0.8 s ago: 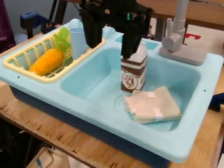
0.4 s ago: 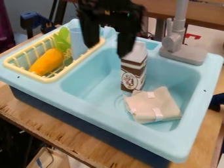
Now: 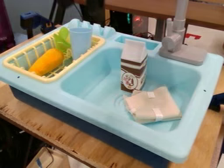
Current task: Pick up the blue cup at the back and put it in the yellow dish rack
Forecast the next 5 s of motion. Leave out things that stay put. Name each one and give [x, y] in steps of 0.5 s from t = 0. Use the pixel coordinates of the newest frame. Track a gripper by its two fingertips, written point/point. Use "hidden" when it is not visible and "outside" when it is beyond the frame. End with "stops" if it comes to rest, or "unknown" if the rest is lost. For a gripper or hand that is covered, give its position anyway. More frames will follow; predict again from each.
light blue plastic cup: [81, 45] [81, 45] [81, 45] [77, 43] [71, 41] [64, 38] [56, 45] [49, 55] [50, 65] [48, 65] [48, 65]
black robot gripper: [64, 17]/[97, 27] [69, 24]/[95, 31] [74, 30]/[93, 36] [74, 33]/[88, 37] [71, 33]/[81, 37] [68, 33]/[74, 36] [59, 42]/[64, 44] [52, 53]/[57, 56] [55, 66]/[60, 69] [42, 49]/[60, 53] [54, 34]/[83, 41]

